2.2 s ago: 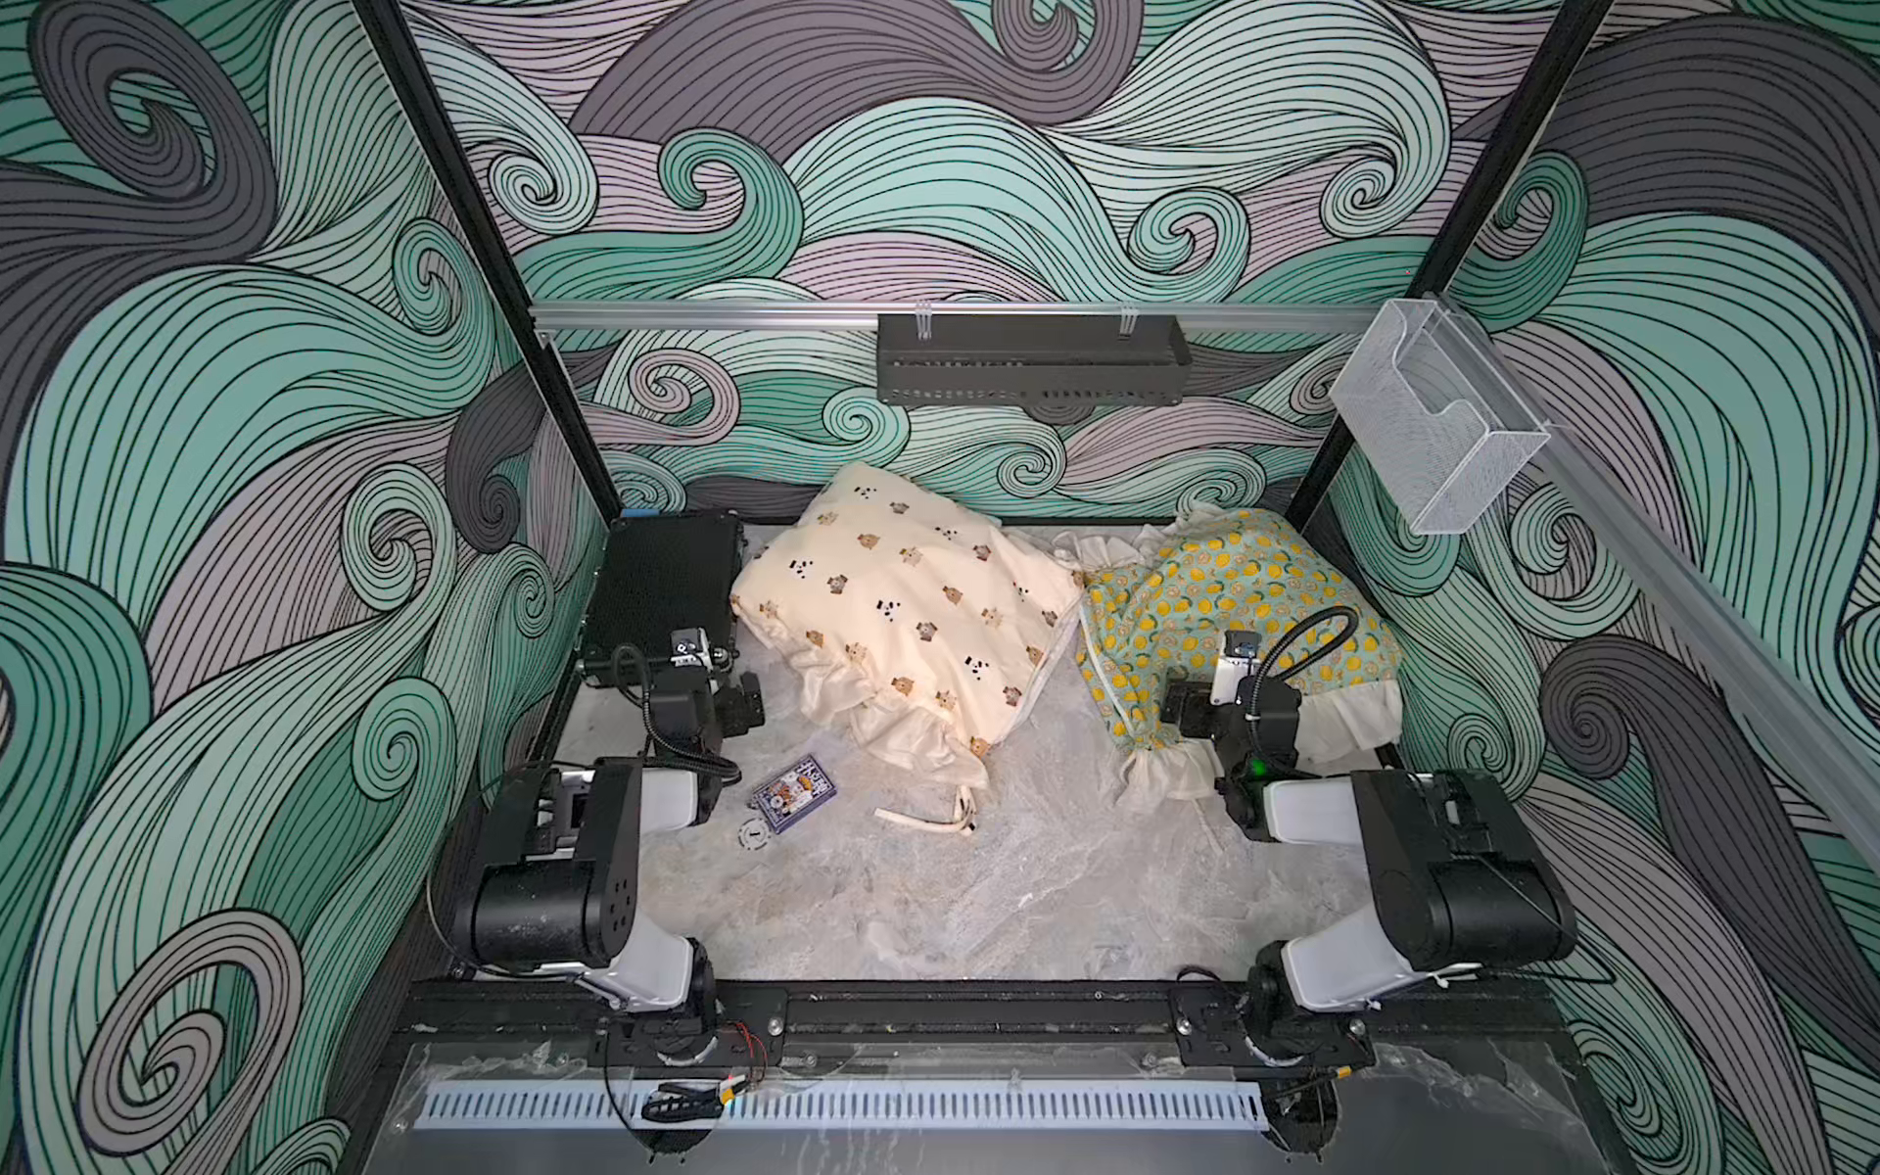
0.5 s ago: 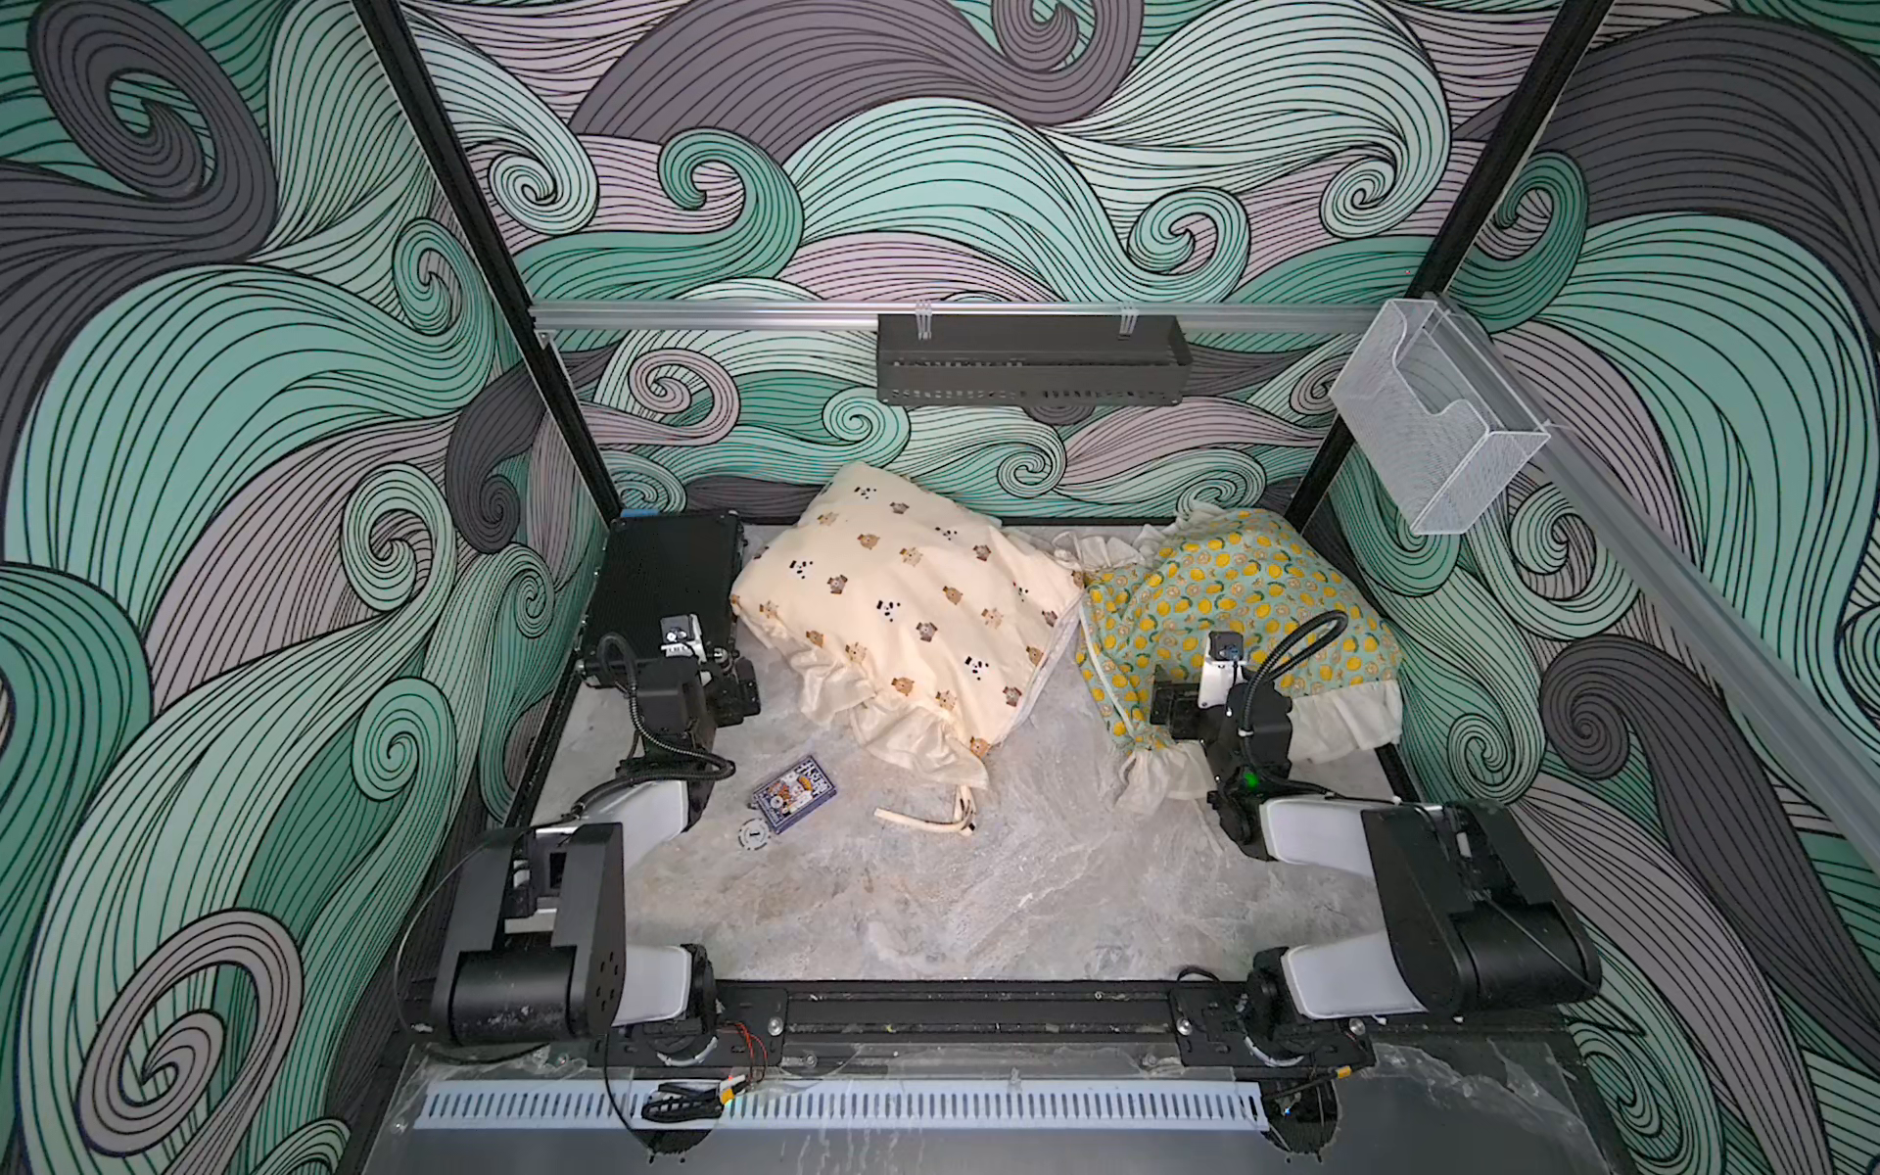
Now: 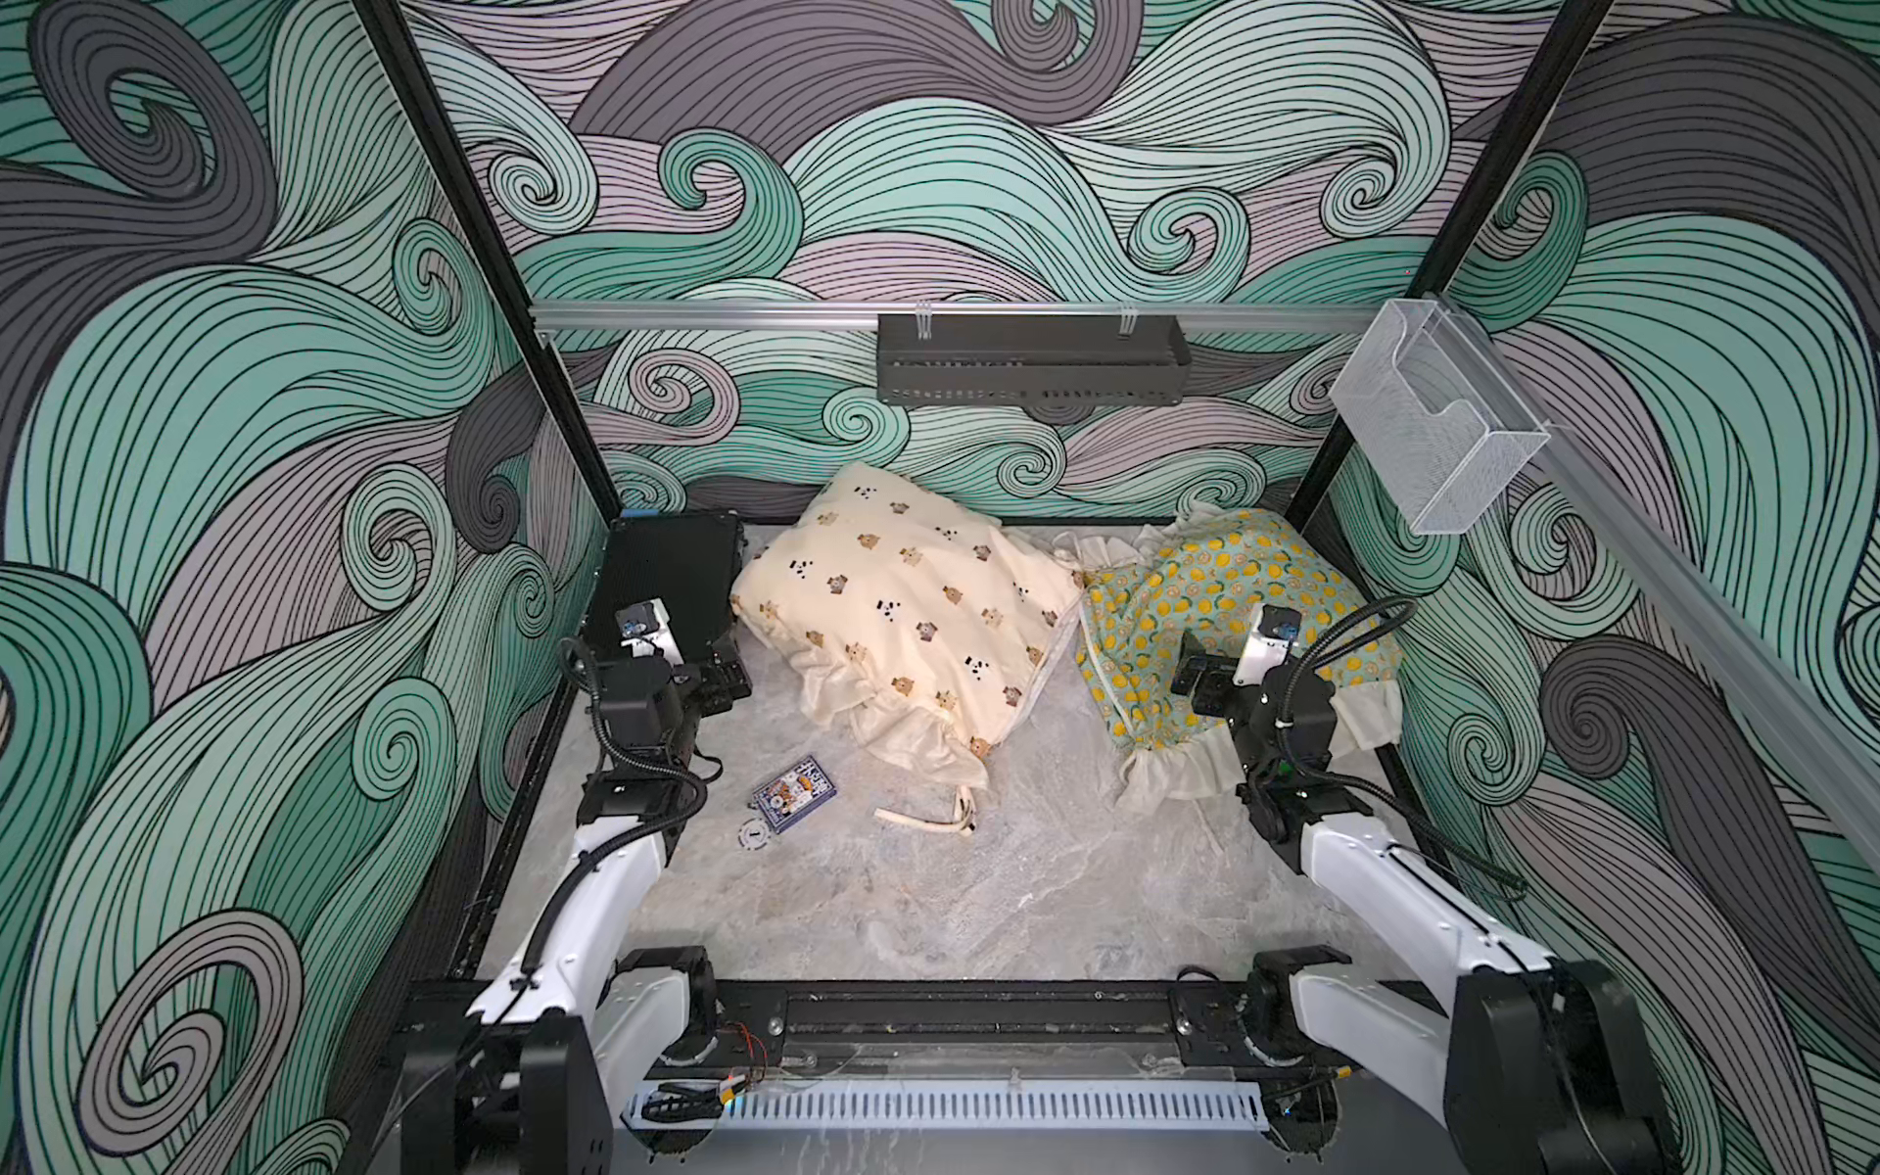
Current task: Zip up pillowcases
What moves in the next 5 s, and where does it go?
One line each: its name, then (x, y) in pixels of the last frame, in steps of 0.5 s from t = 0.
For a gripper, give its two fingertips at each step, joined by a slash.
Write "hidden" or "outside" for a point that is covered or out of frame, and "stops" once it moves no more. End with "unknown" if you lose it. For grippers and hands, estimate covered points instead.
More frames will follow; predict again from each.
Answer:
robot's left gripper: (657, 656)/(731, 636) (664, 696)/(723, 651) (779, 737)/(833, 698) (855, 793)/(913, 755) (915, 778)/(969, 745) (944, 768)/(987, 743) (959, 764)/(990, 749) (961, 764)/(973, 760) (950, 765)/(953, 764) (908, 782)/(911, 781) (883, 798)/(886, 797)
robot's right gripper: (1185, 636)/(1261, 647) (1167, 660)/(1224, 685) (1081, 721)/(1136, 731) (1027, 777)/(1085, 771) (1033, 753)/(1093, 747) (1033, 752)/(1093, 745) (1035, 748)/(1097, 741) (1035, 750)/(1096, 743) (1029, 758)/(1089, 751) (986, 778)/(1039, 761) (974, 821)/(1031, 802)

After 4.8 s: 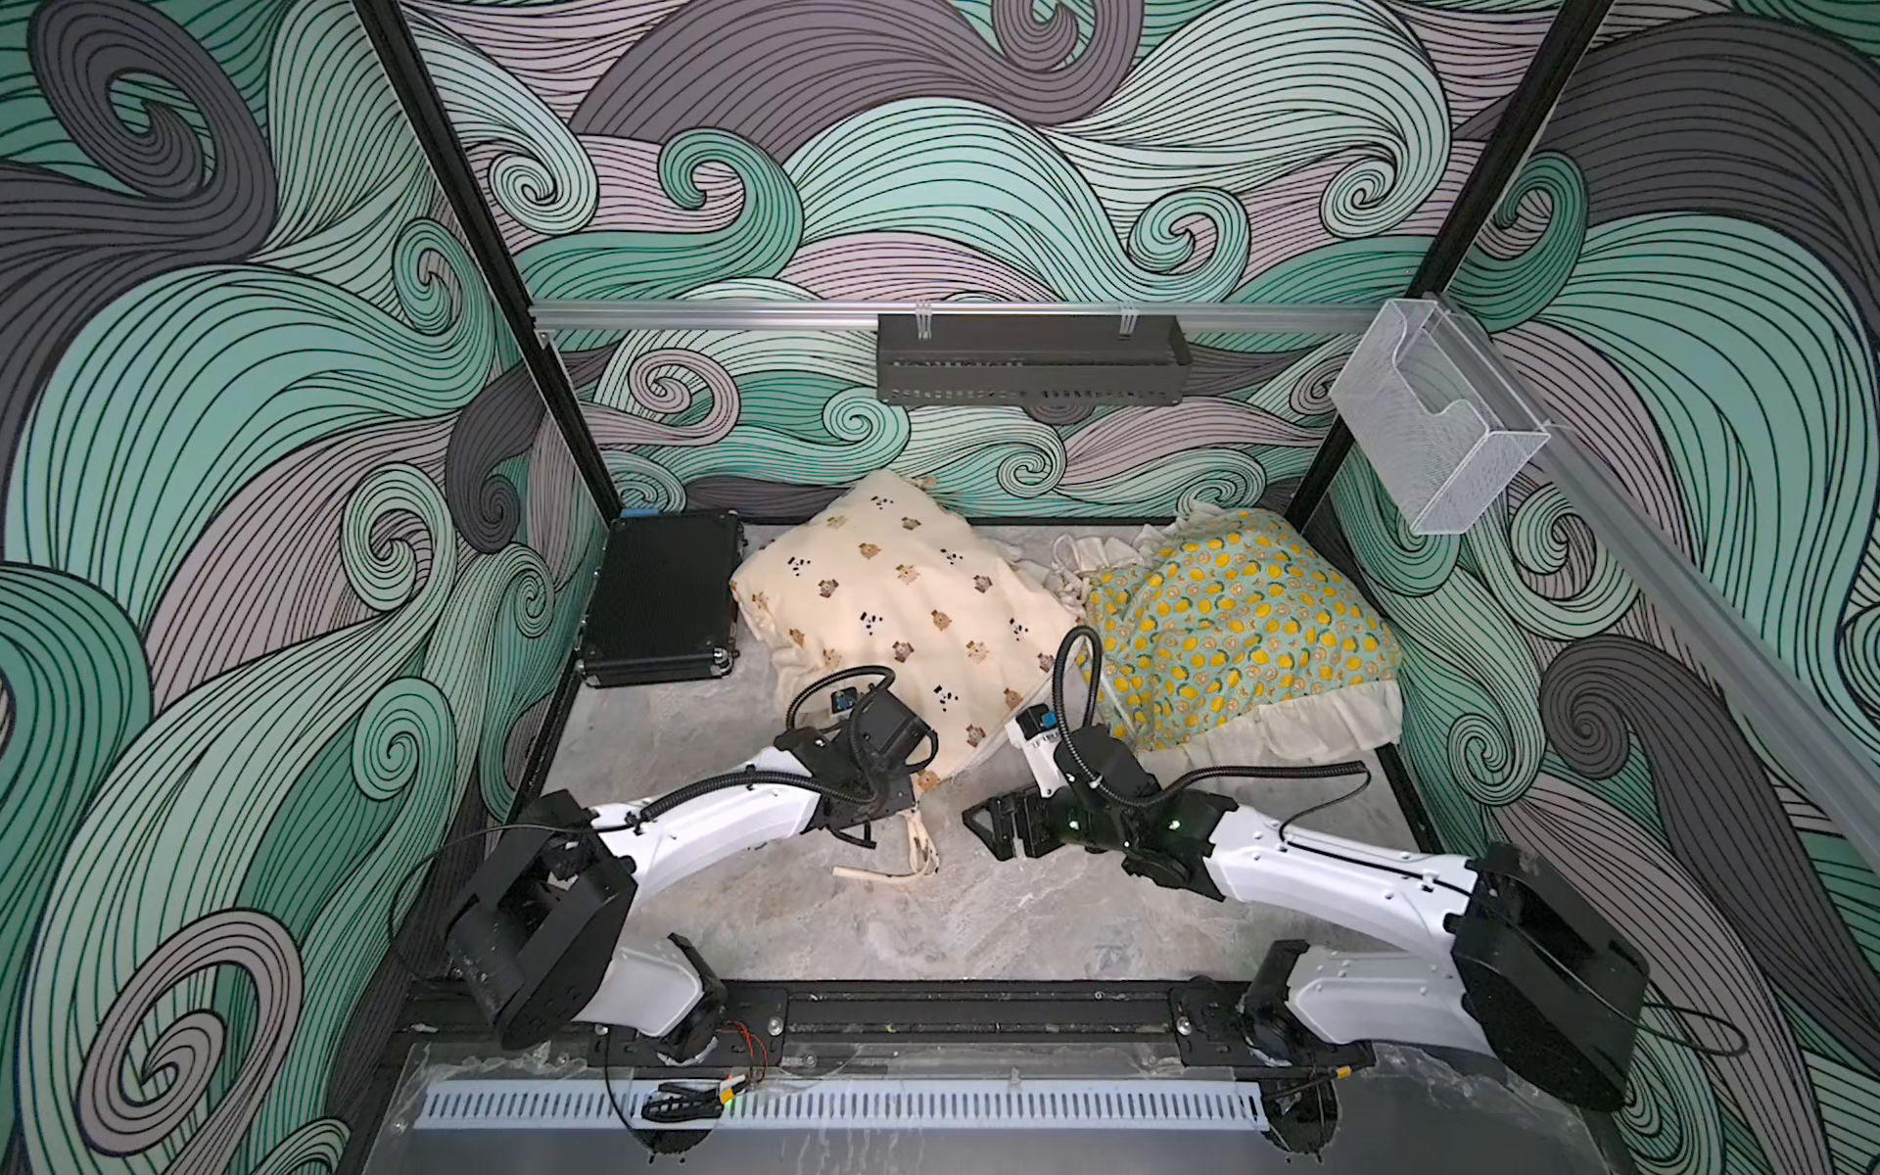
robot's left gripper: (881, 794)/(884, 793) (884, 810)/(913, 800) (898, 801)/(927, 795) (896, 811)/(927, 809) (897, 807)/(919, 808) (906, 801)/(909, 802) stops
robot's right gripper: (966, 817)/(1020, 796) (988, 818)/(1049, 797) (999, 805)/(1061, 786) (1008, 791)/(1070, 774) (1008, 789)/(1071, 773) (1008, 792)/(1071, 776) (996, 800)/(1040, 783) (955, 811)/(983, 796) (932, 797)/(950, 785) (933, 786)/(950, 776) (934, 781)/(950, 772)

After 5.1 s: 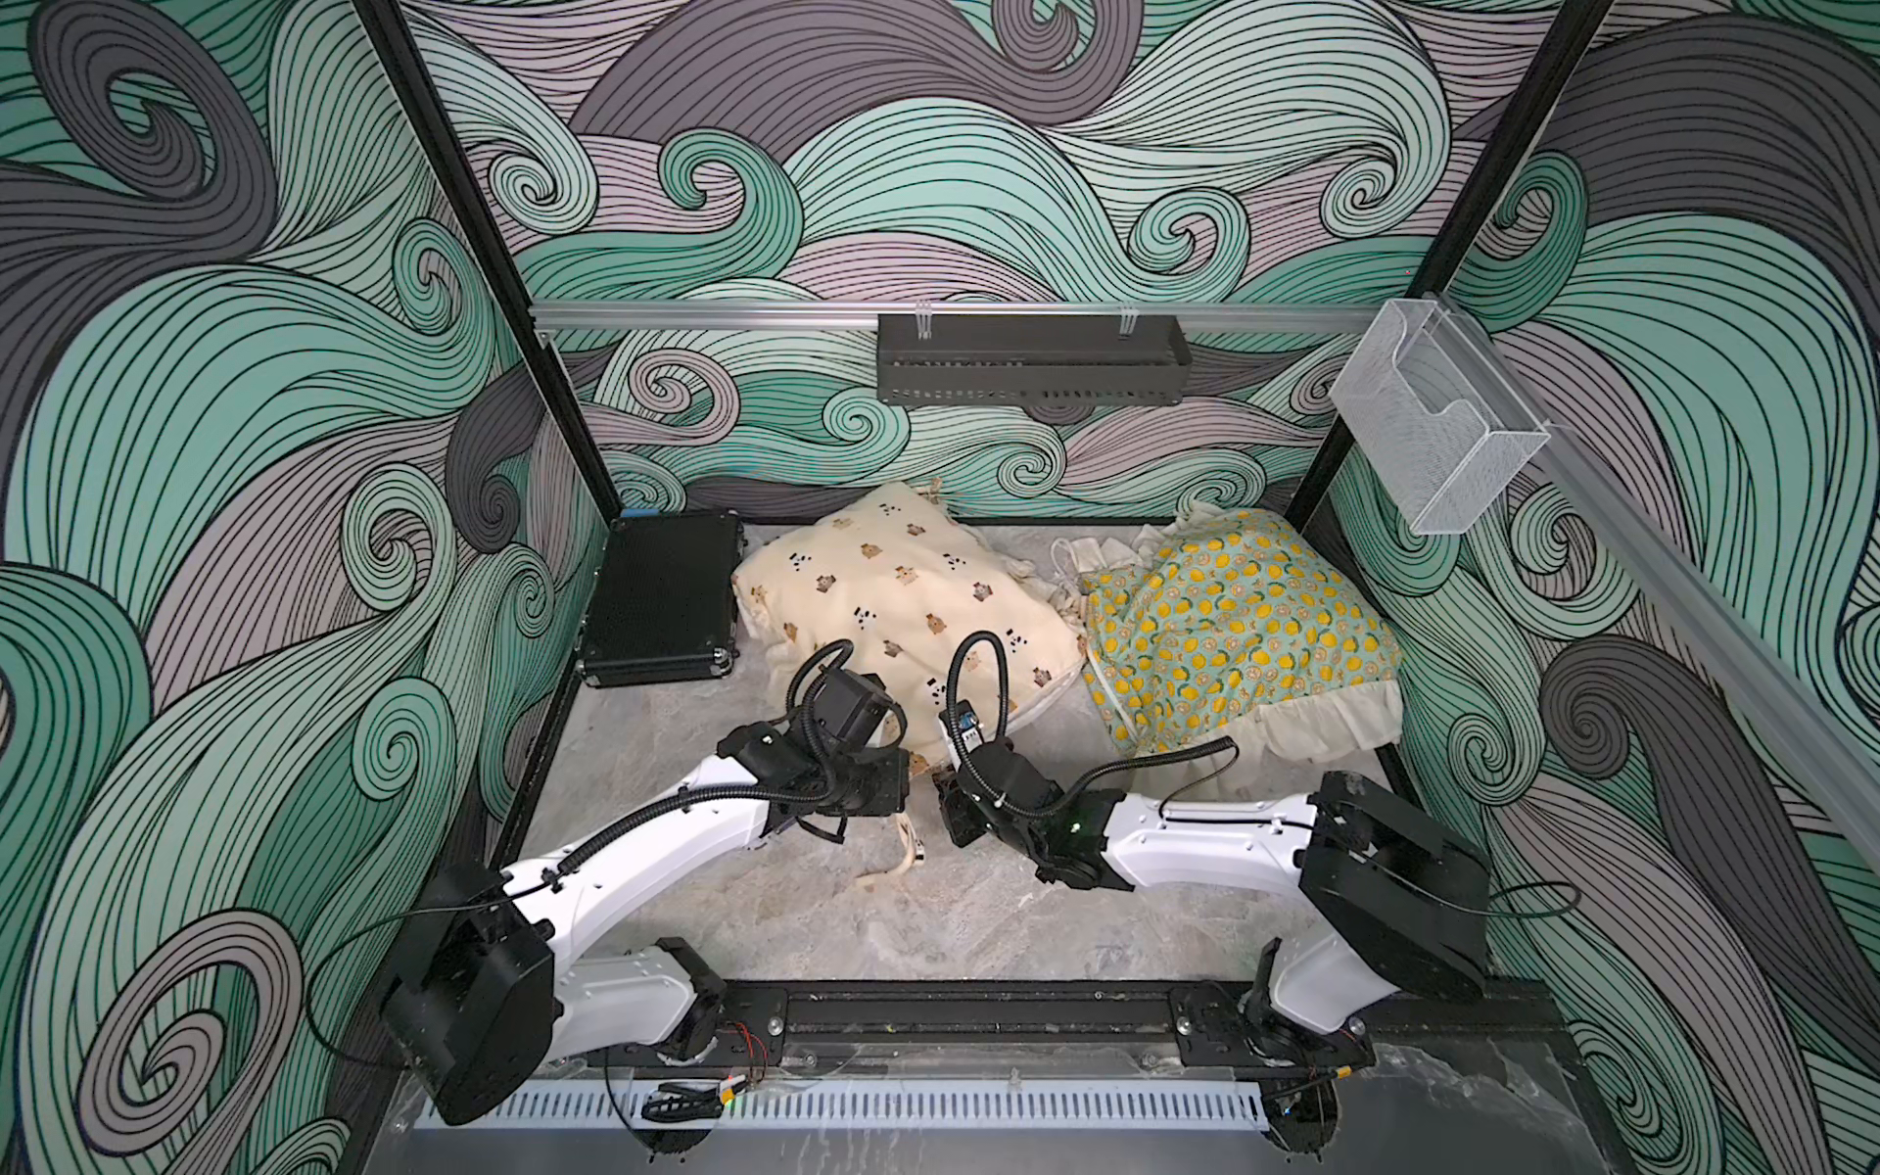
robot's left gripper: (902, 792)/(906, 792) (902, 792)/(906, 792) (895, 792)/(898, 792) (883, 790)/(886, 790) (865, 782)/(868, 782) (836, 775)/(839, 774) (819, 776)/(823, 775) (806, 773)/(810, 772) (790, 773)/(794, 772) (770, 781)/(774, 780) (751, 782)/(754, 780)
robot's right gripper: (934, 780)/(949, 771) (940, 775)/(945, 772) (943, 771)/(945, 770) (942, 782)/(944, 781) (948, 781)/(950, 780) (959, 774)/(961, 773) (978, 773)/(980, 772) (997, 772)/(999, 771) (1012, 770)/(1014, 770) (1026, 767)/(1028, 767) (1040, 762)/(1042, 762)

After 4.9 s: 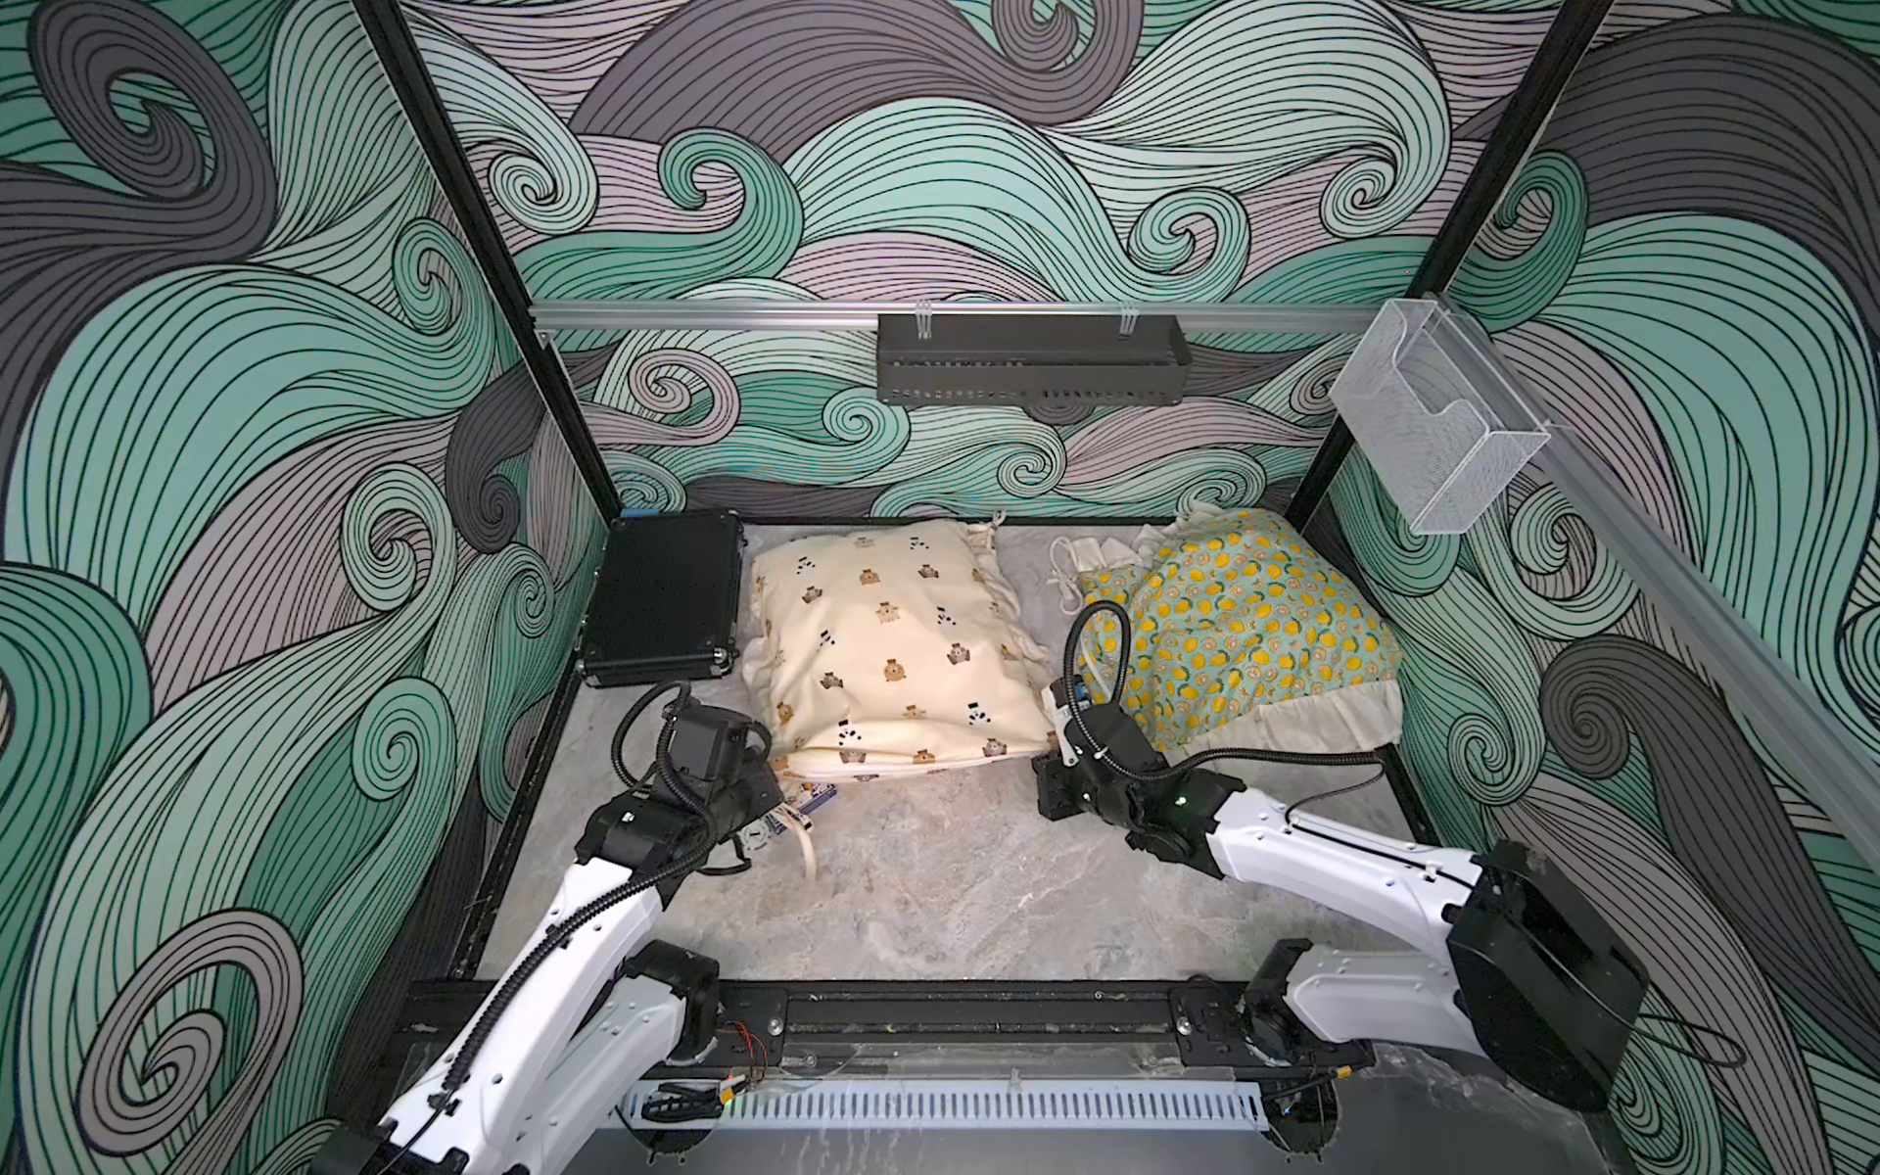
robot's left gripper: (754, 782)/(758, 780) (739, 780)/(743, 778) (713, 778)/(717, 775) (701, 778)/(705, 775) (702, 781)/(707, 777) (688, 788)/(733, 754) (721, 760)/(780, 720) (811, 769)/(873, 750) (851, 774)/(914, 763) stops
robot's right gripper: (1036, 763)/(1038, 763) (1047, 765)/(1050, 765) (1005, 779)/(1007, 778) (958, 810)/(961, 810) (950, 815)/(959, 812) (967, 787)/(999, 777) (1047, 720)/(1101, 722) (1109, 742)/(1165, 753) (1126, 755)/(1164, 764) (1145, 765)/(1157, 768) (1166, 772)/(1171, 773)

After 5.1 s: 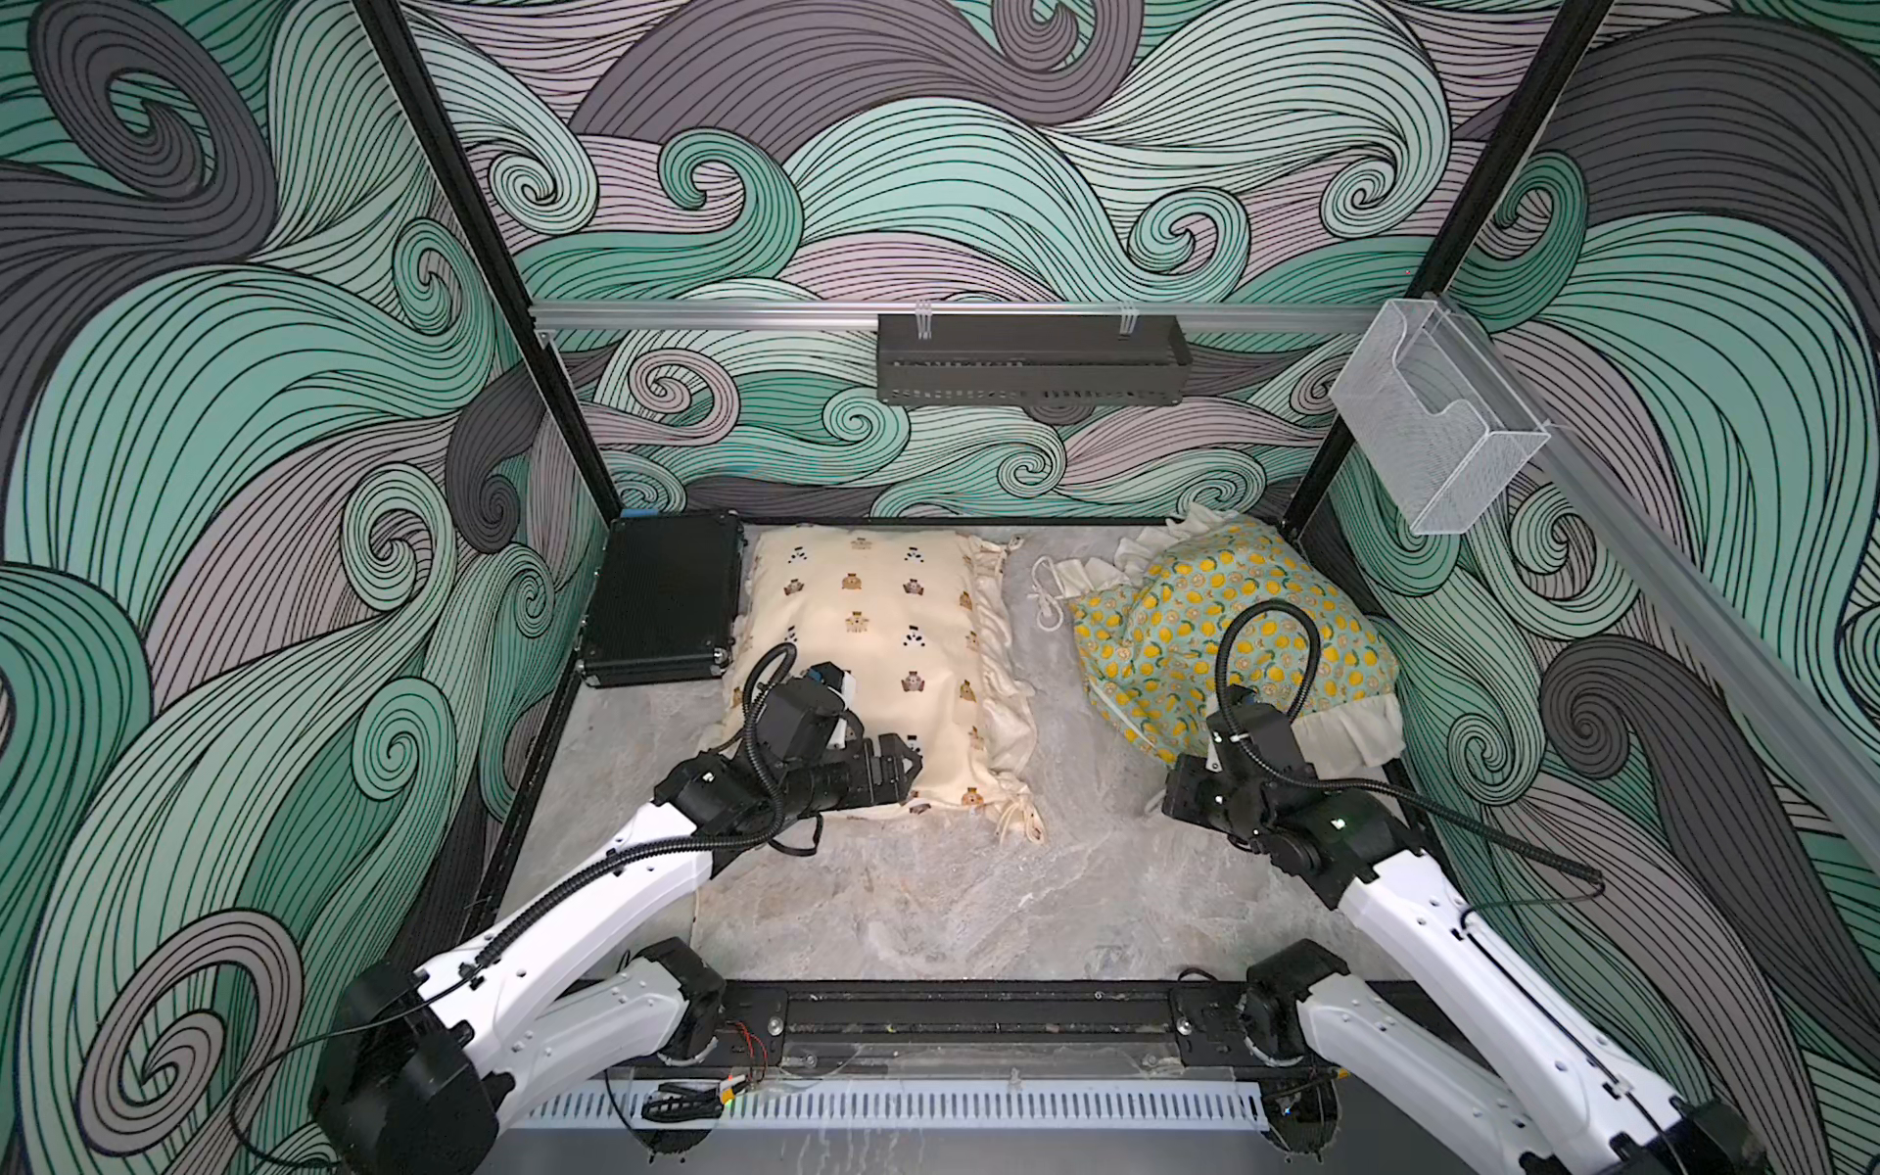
green lemon-print pillow: (1228, 655) (1223, 674) (1222, 690) (1222, 705) (1222, 711) (1222, 711) (1222, 711) (1200, 708) (1149, 714) (1100, 737) (1096, 737)
robot's left gripper: (856, 774)/(919, 764) (856, 773)/(919, 763) (865, 758)/(928, 748) (888, 727)/(951, 718) (897, 700)/(961, 695) (892, 698)/(957, 693) (893, 702)/(958, 697) (886, 707)/(951, 702) (840, 692)/(908, 682) (859, 700)/(919, 688) (900, 723)/(945, 709)
robot's right gripper: (1171, 780)/(1175, 781) (1207, 818)/(1215, 822) (1192, 773)/(1236, 793) (1105, 675)/(1163, 699) (1087, 628)/(1143, 655) (1084, 635)/(1133, 655) (1101, 644)/(1128, 653) (1089, 629)/(1092, 630) (1058, 600)/(1060, 600) (1019, 687)/(1027, 684) (1060, 680)/(1089, 678)

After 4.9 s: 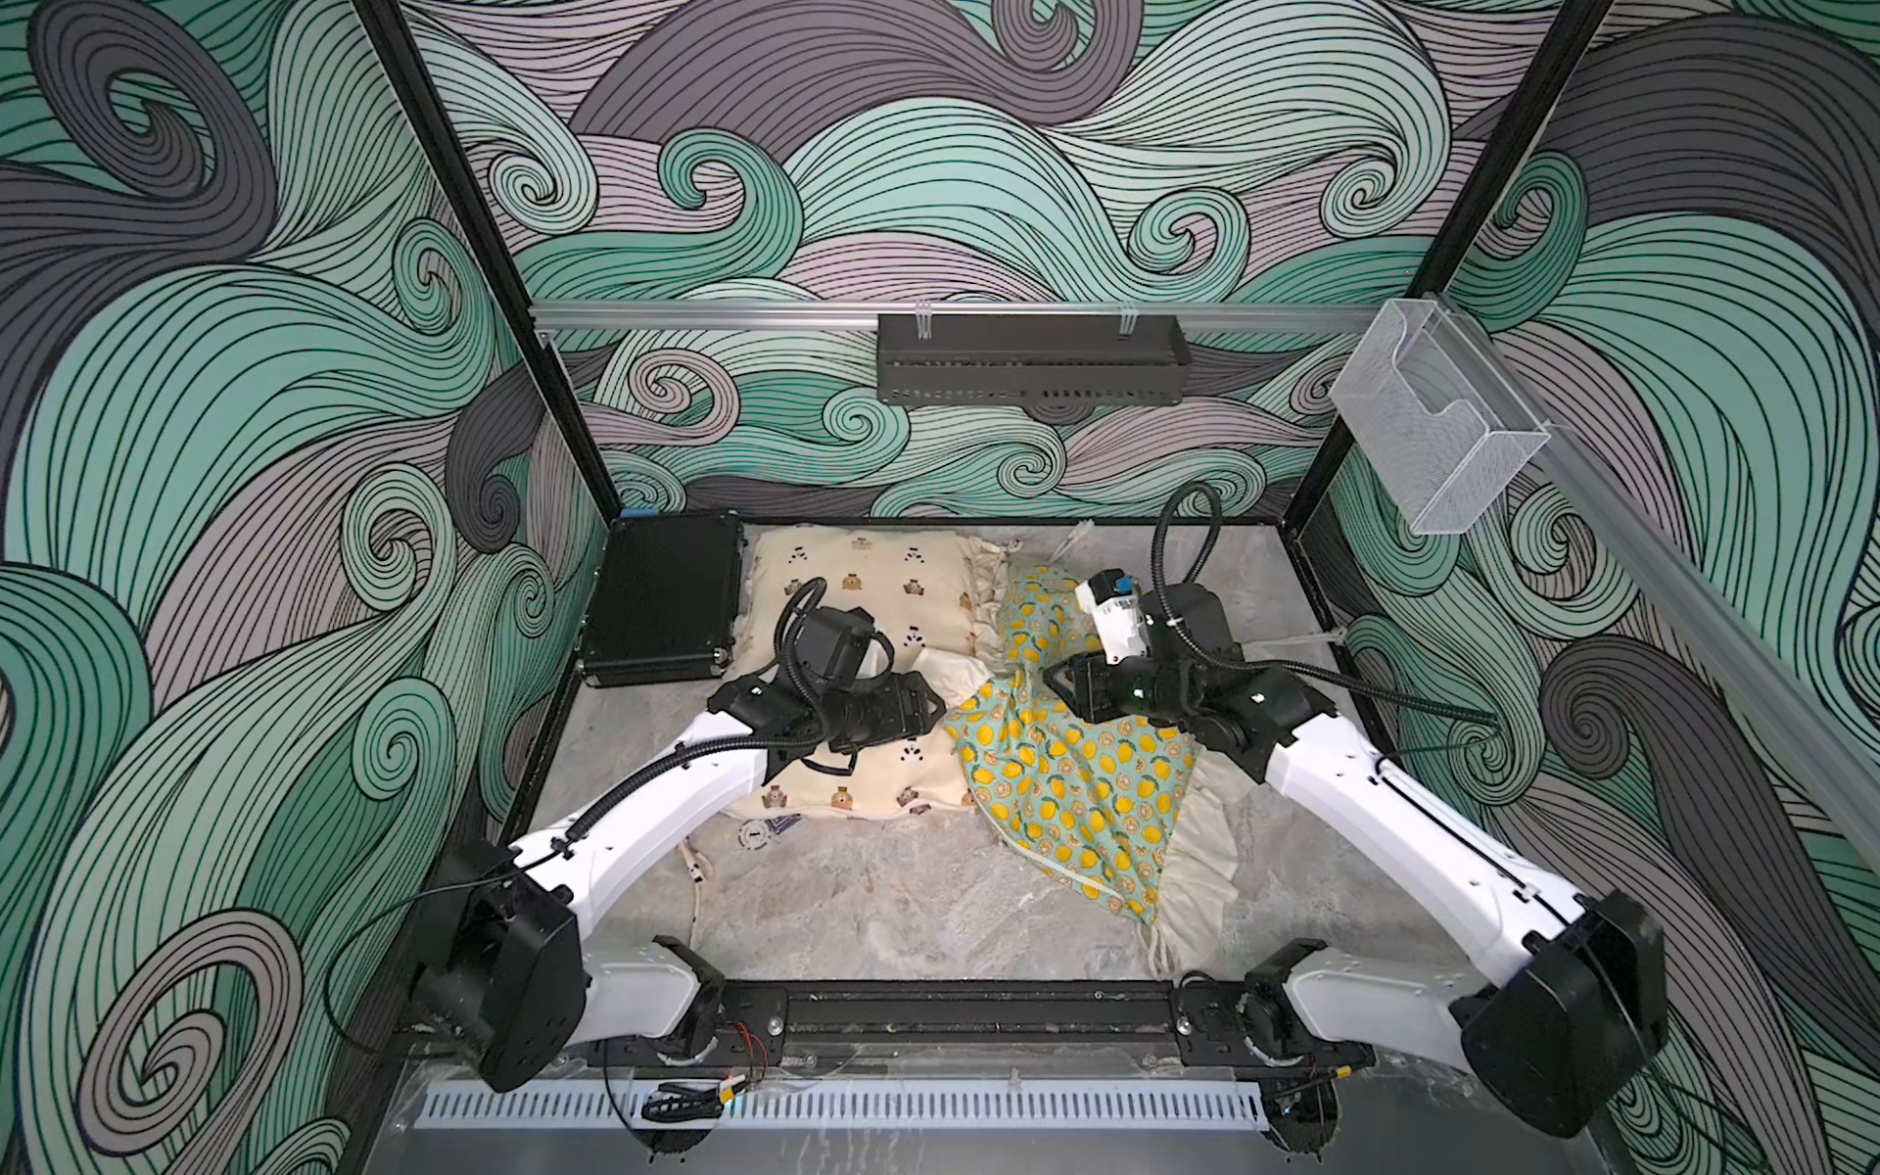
green lemon-print pillow: (1096, 737) (1099, 737) (1099, 736) (1101, 728) (1111, 694) stops
robot's left gripper: (894, 723)/(943, 708) (925, 733)/(960, 722) (948, 718)/(958, 714) (954, 720)/(957, 719) (1009, 751)/(1011, 750) (1012, 753)/(1015, 752) (1005, 770)/(1007, 769) stops
robot's right gripper: (1045, 677)/(1067, 672) (1136, 753)/(1176, 767) (1137, 769)/(1184, 790) (1136, 741)/(1186, 763) (1137, 676)/(1188, 698) (1145, 678)/(1207, 703) (1119, 762)/(1167, 769) (1062, 852)/(1091, 845) (1021, 854)/(1042, 844) (1013, 831)/(1039, 818) (1017, 821)/(1039, 808)

